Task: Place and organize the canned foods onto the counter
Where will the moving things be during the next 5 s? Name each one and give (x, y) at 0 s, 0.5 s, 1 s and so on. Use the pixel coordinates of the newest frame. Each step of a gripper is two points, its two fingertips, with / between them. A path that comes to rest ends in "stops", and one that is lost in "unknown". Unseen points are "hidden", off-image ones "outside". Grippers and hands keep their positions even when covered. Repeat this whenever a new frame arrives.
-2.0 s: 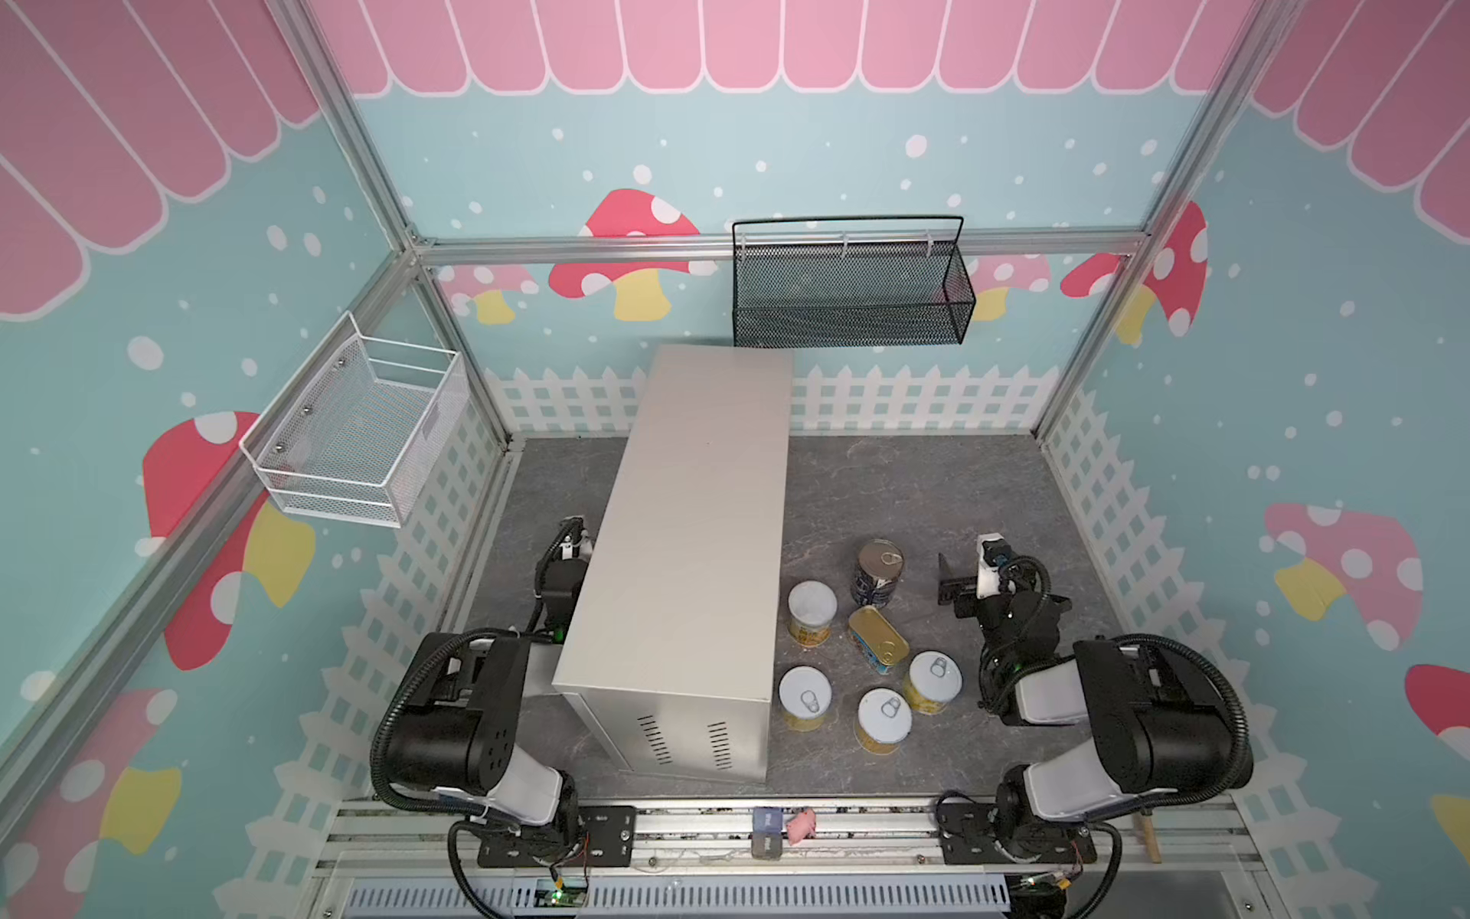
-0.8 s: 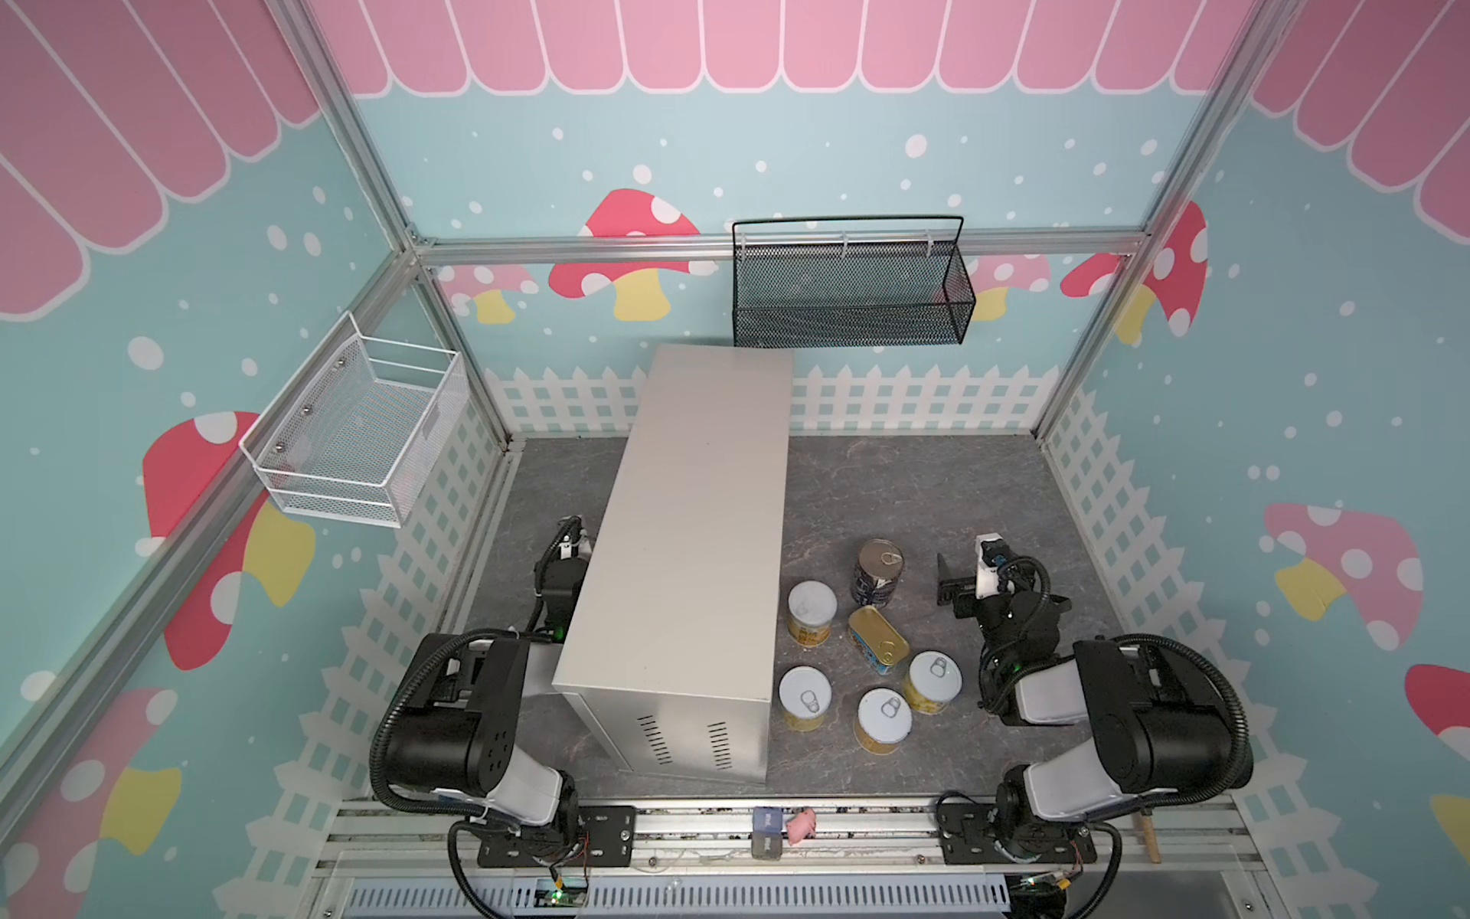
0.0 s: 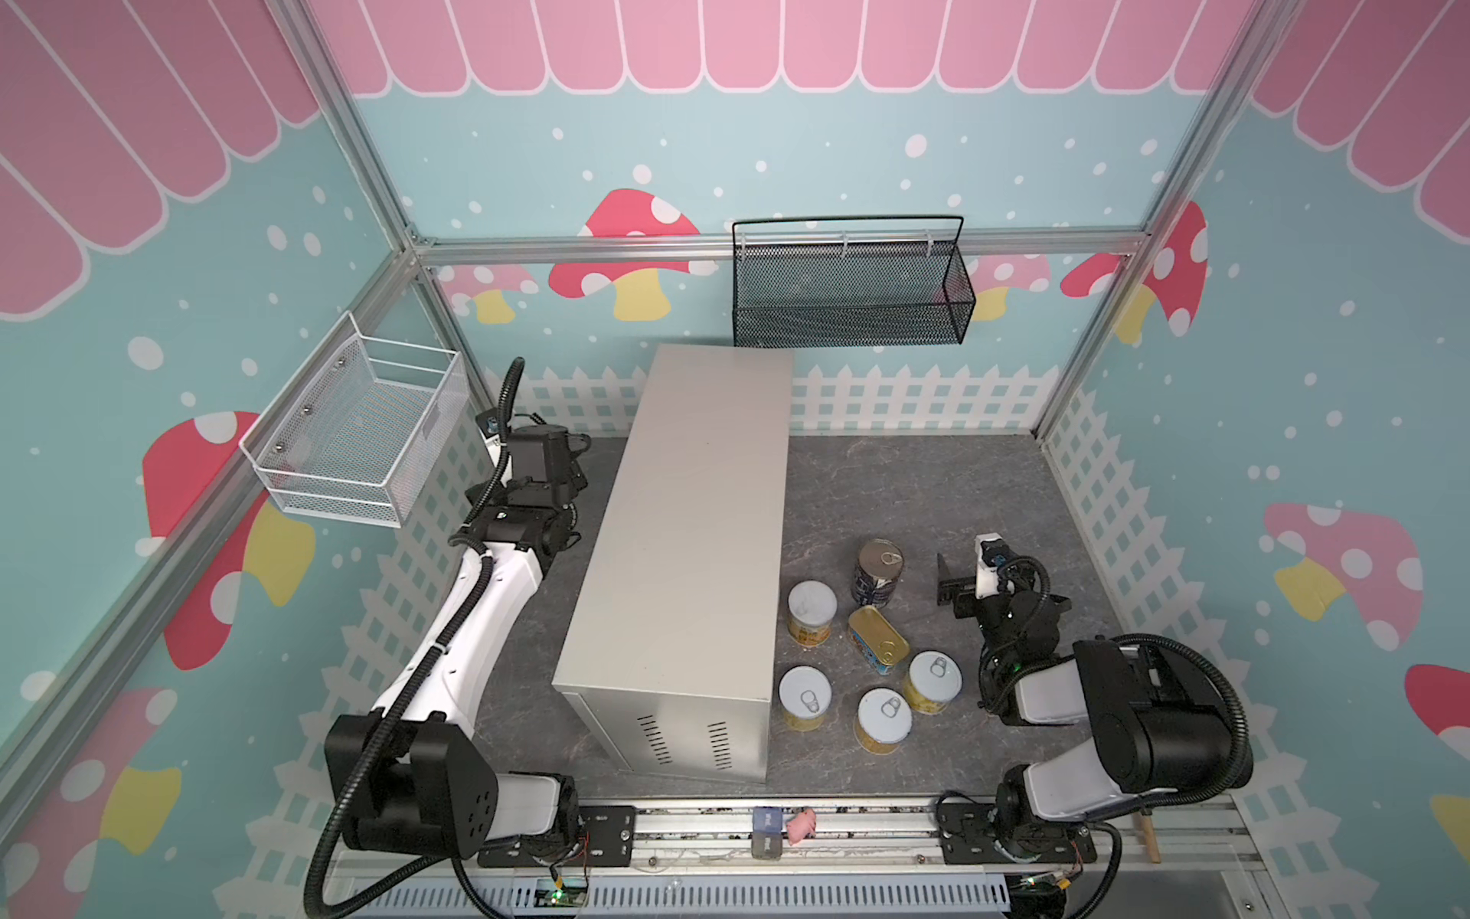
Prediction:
tall dark blue can: (877, 570) (877, 570) (877, 570) (877, 570) (877, 570) (879, 570) (874, 544) (863, 455) (801, 422) (726, 449) (686, 473)
robot's left gripper: (487, 490)/(549, 458) (498, 459)/(571, 436) (561, 459)/(625, 459) (580, 488)/(638, 500) (587, 505)/(643, 515) (592, 509)/(647, 520) (614, 520)/(668, 537) (632, 525)/(689, 548) (634, 514)/(693, 539) (611, 523)/(673, 554) (605, 526)/(669, 555)
robot's right gripper: (940, 556)/(999, 549) (958, 519)/(1018, 521) (891, 543)/(946, 536) (858, 578)/(908, 566) (855, 577)/(903, 569) (858, 560)/(897, 554) (855, 554)/(894, 542) (840, 442)/(878, 415) (808, 412)/(835, 366) (694, 468)/(719, 422) (657, 485)/(683, 435)

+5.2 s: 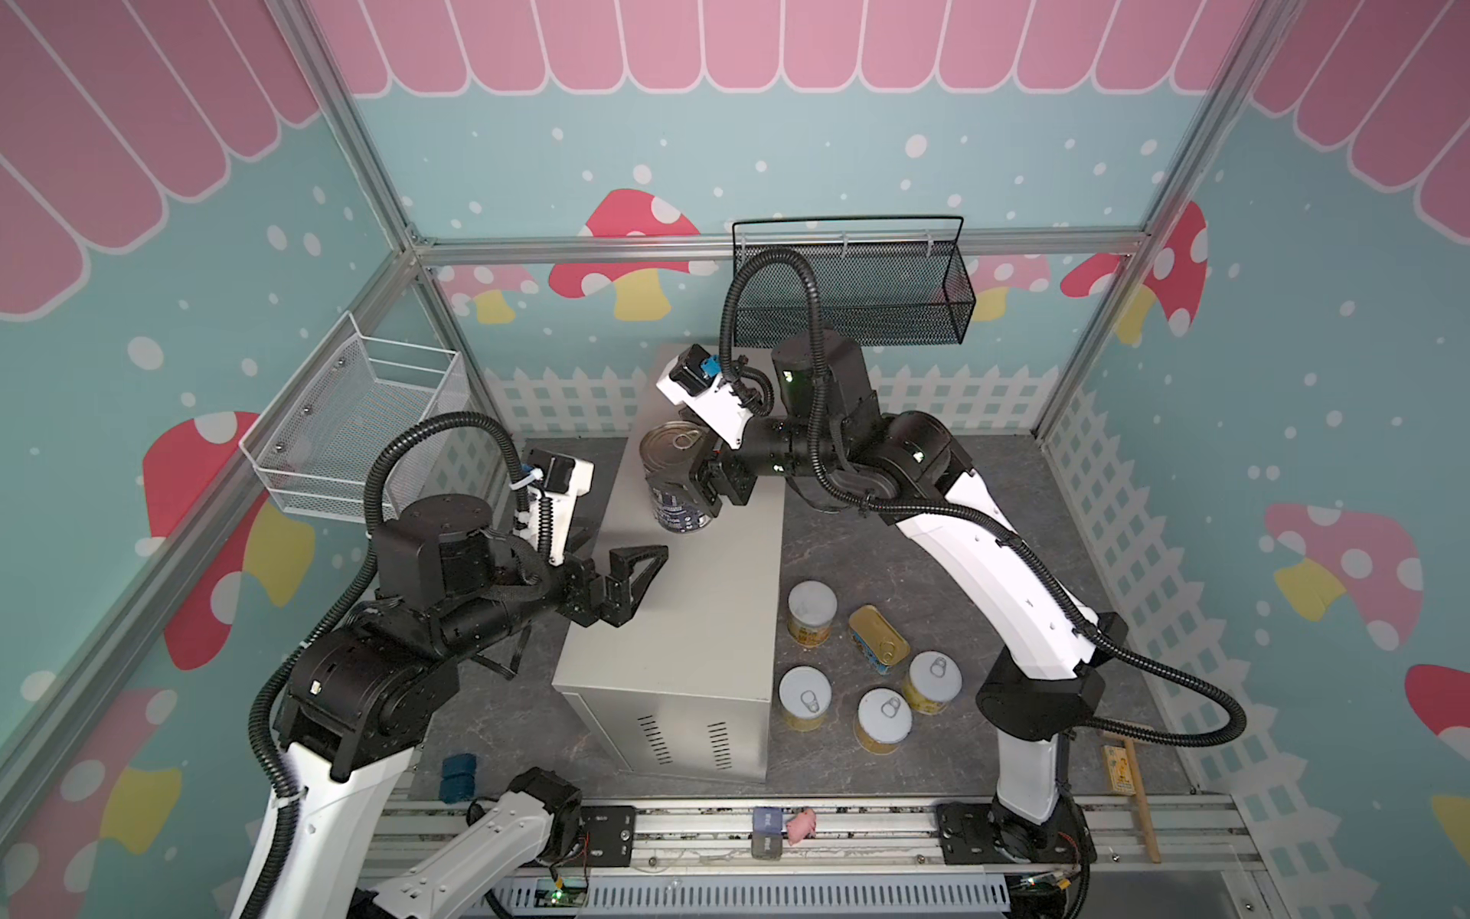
tall dark blue can: (678, 476) (678, 476) (678, 476) (687, 463) (702, 452) (716, 439) (713, 406) (693, 371) (671, 347) (658, 387) (652, 408)
robot's left gripper: (601, 524)/(666, 552) (601, 517)/(668, 542) (624, 482)/(686, 503) (656, 456)/(706, 476) (669, 421)/(723, 443) (700, 405)/(744, 425) (699, 371)/(746, 390) (645, 319)/(693, 329) (648, 309)/(694, 321) (637, 352)/(678, 366) (629, 370)/(669, 383)
robot's right gripper: (650, 478)/(681, 419) (708, 430)/(762, 358) (821, 507)/(883, 445) (820, 589)/(867, 525) (821, 608)/(865, 544) (826, 612)/(870, 547) (824, 614)/(868, 549) (833, 617)/(877, 553) (833, 616)/(878, 554) (822, 616)/(866, 555) (809, 614)/(852, 553)

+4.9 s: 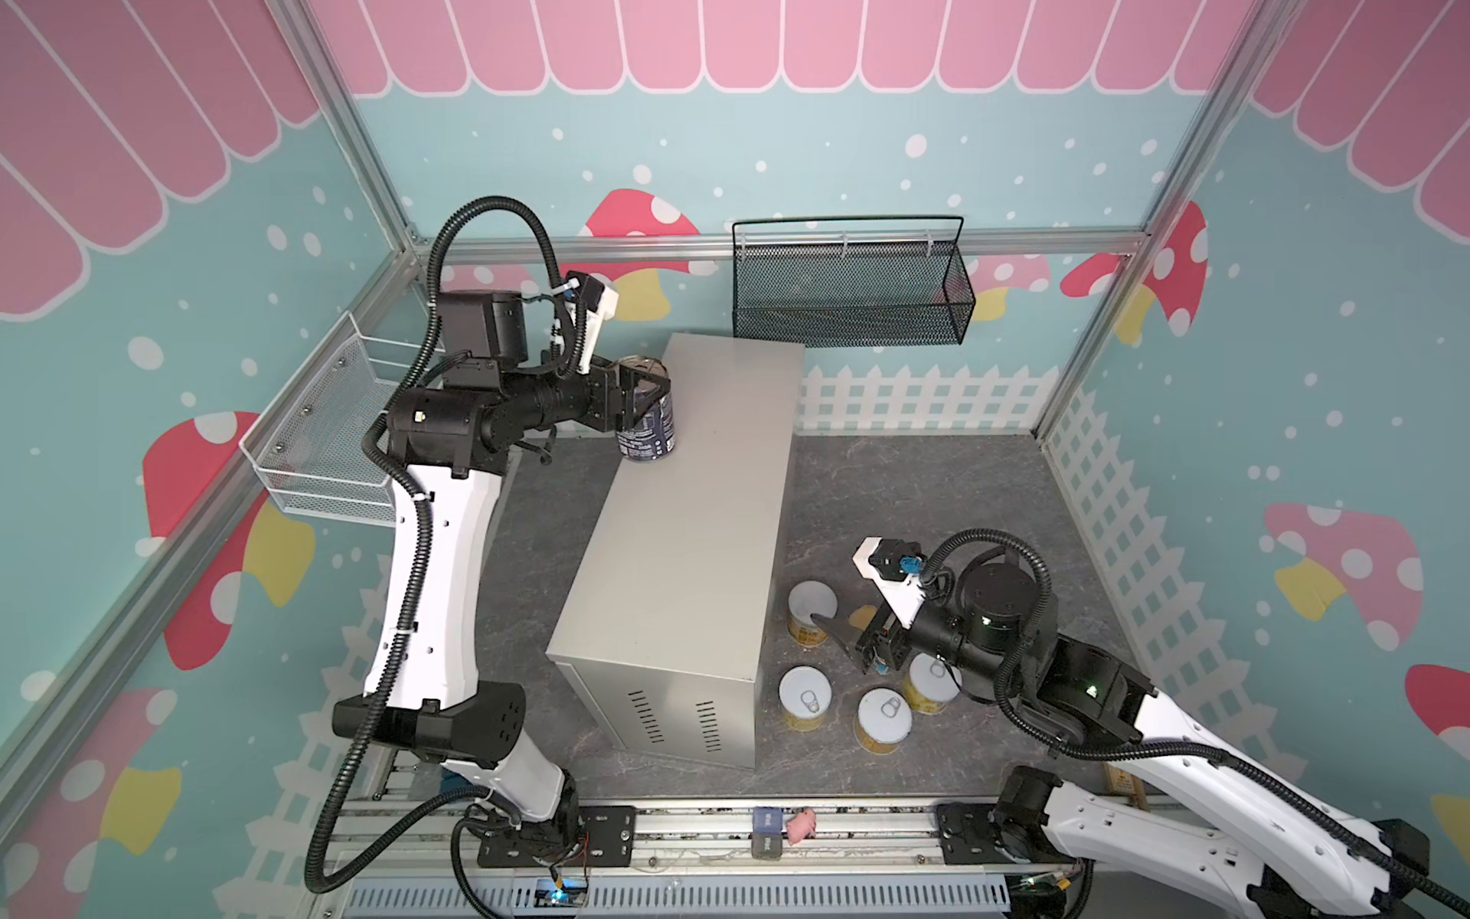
tall dark blue can: (643, 409) (678, 407) (685, 407) (684, 403) (689, 386) (696, 356) stops
robot's left gripper: (622, 370)/(663, 385) (671, 368)/(709, 385) (604, 368)/(668, 383) (547, 465)/(619, 477) (571, 492)/(636, 511) (578, 492)/(641, 512) (578, 489)/(641, 510) (580, 491)/(642, 511) (582, 491)/(644, 510) (599, 495)/(656, 517) (644, 527)/(691, 572)
robot's right gripper: (812, 616)/(855, 555) (789, 518)/(844, 459) (723, 437)/(770, 376) (672, 411)/(713, 355) (669, 382)/(702, 347) (671, 343)/(707, 313) (671, 338)/(706, 309) (664, 345)/(705, 308) (685, 348)/(733, 308) (842, 433)/(909, 399) (876, 607)/(934, 589)

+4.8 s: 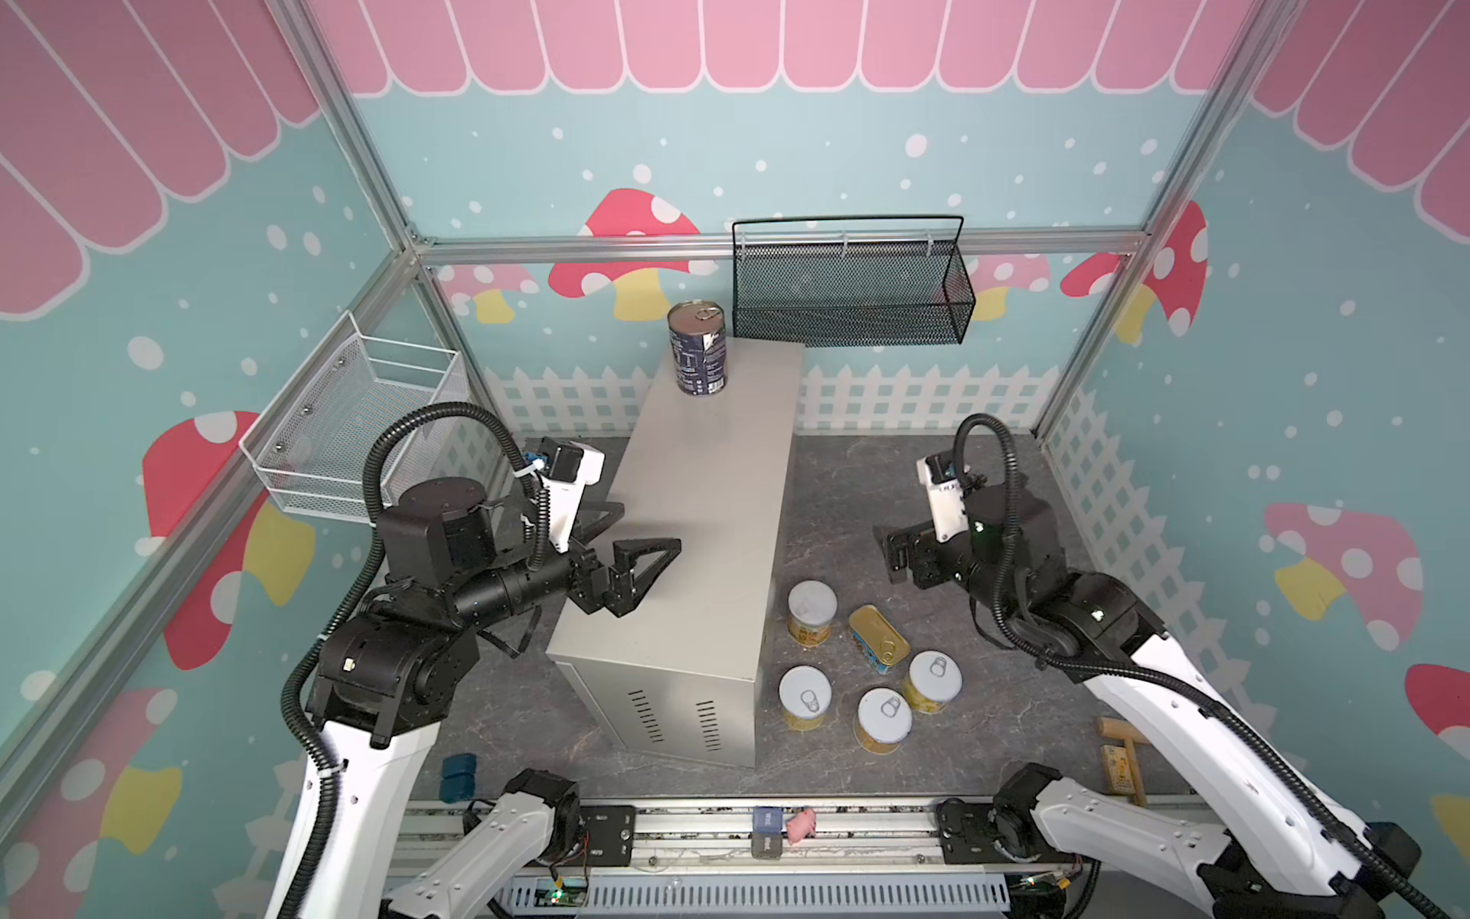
orange-labelled can with plastic lid: (811, 613) (811, 613) (811, 613) (811, 613) (811, 613) (814, 612) (822, 559) (829, 446) (804, 361) (780, 373) (772, 385)
robot's left gripper: (625, 511)/(678, 546) (673, 548)/(711, 603) (730, 566)/(772, 634) (769, 548)/(820, 617) (784, 538)/(839, 609) (780, 536)/(837, 605) (737, 513)/(800, 582) (652, 467)/(727, 530) (648, 453)/(718, 510) stops
robot's right gripper: (876, 529)/(942, 509) (842, 635)/(887, 606) (805, 629)/(845, 596) (798, 625)/(838, 595) (792, 621)/(832, 594) (796, 616)/(828, 596) (804, 582)/(839, 560) (813, 452)/(855, 424) (784, 373)/(825, 338) (763, 383)/(798, 349) (750, 390)/(785, 356)

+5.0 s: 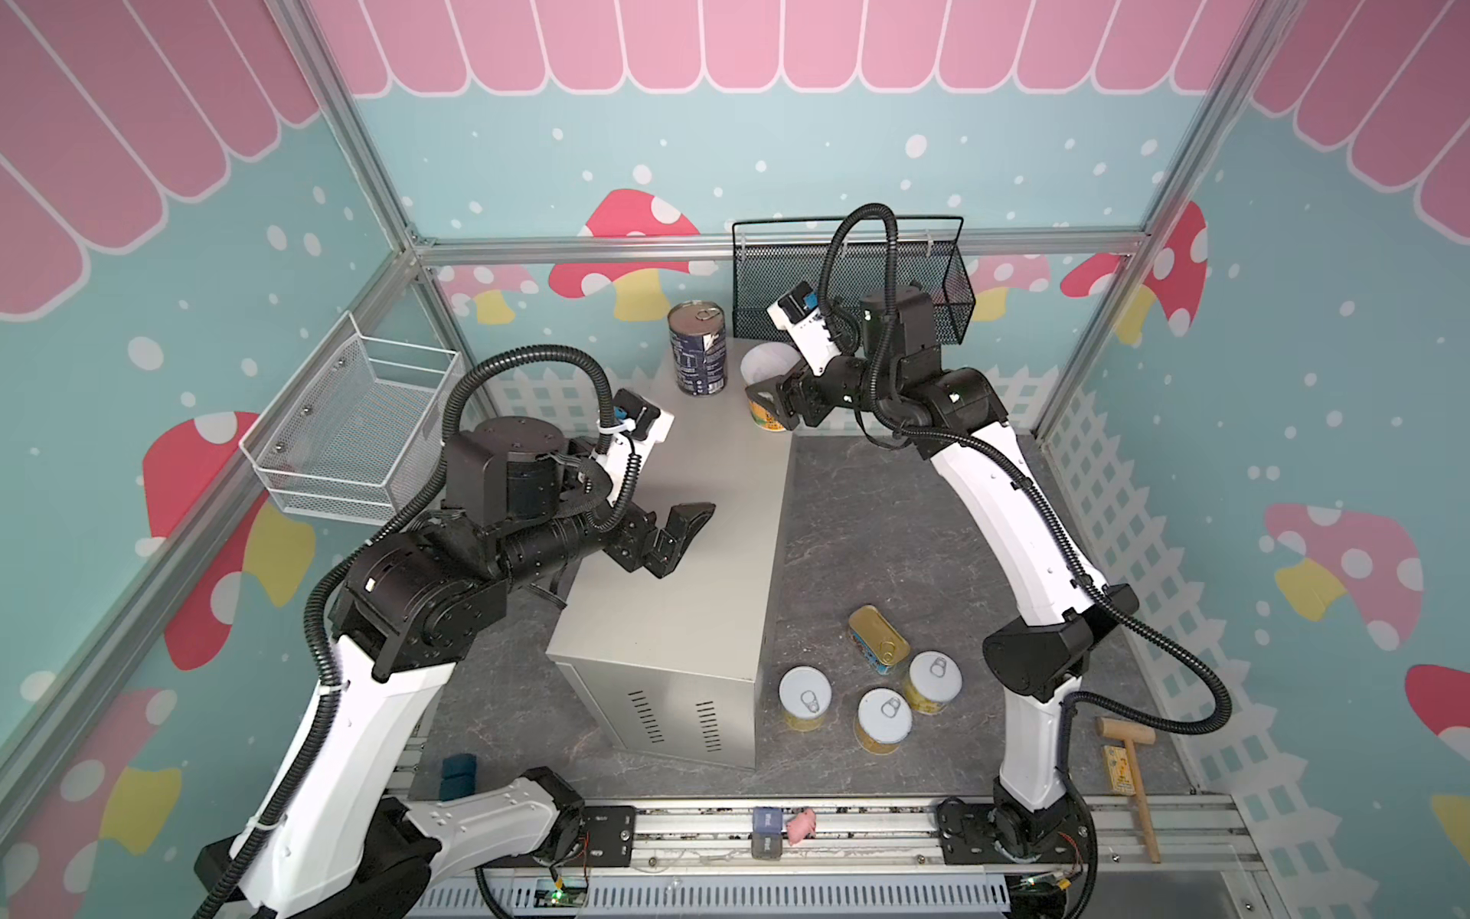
robot's left gripper: (645, 458)/(711, 509) (644, 454)/(709, 502) (641, 448)/(705, 494) (634, 441)/(698, 482) (636, 441)/(699, 483) (636, 441)/(699, 482) (637, 442)/(700, 483) (712, 487)/(764, 546) (814, 549)/(860, 623) (830, 551)/(877, 624) (834, 556)/(880, 630)
robot's right gripper: (749, 389)/(785, 355) (745, 373)/(780, 341) (746, 352)/(782, 324) (744, 353)/(779, 325) (740, 354)/(775, 324) (736, 347)/(781, 310) (851, 410)/(916, 377) (894, 583)/(956, 571) (922, 633)/(986, 649) (916, 673)/(976, 695) (899, 666)/(956, 685)

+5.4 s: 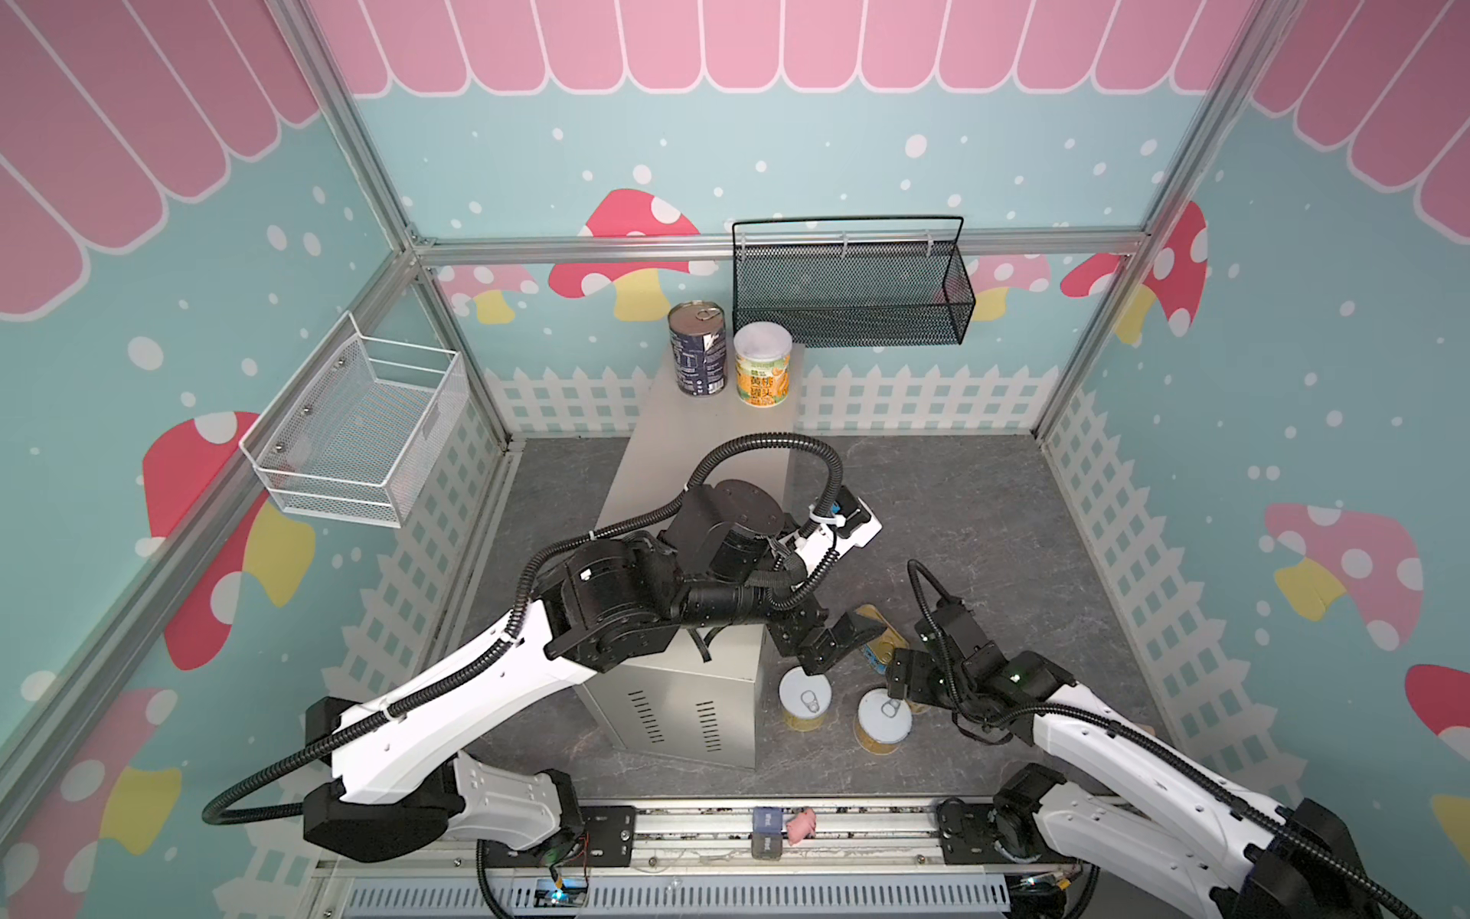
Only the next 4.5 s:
yellow pull-tab can: hidden hidden hidden hidden (881, 534) (798, 449) (746, 460) (733, 465) stops
robot's left gripper: (835, 554)/(881, 629) (836, 557)/(882, 630) (833, 556)/(879, 629) (828, 553)/(875, 627) (751, 531)/(806, 599) (628, 518)/(694, 570) (623, 515)/(688, 561) (648, 504)/(711, 546) (682, 469)/(744, 505) (703, 442)/(762, 469)
robot's right gripper: (888, 672)/(946, 685) (895, 670)/(941, 680) (892, 669)/(942, 678) (897, 646)/(946, 652) (863, 536)/(911, 526) (784, 451)/(821, 419) (728, 474)/(760, 437) (701, 465)/(737, 422) (775, 453)/(833, 407) (831, 498)/(892, 451)

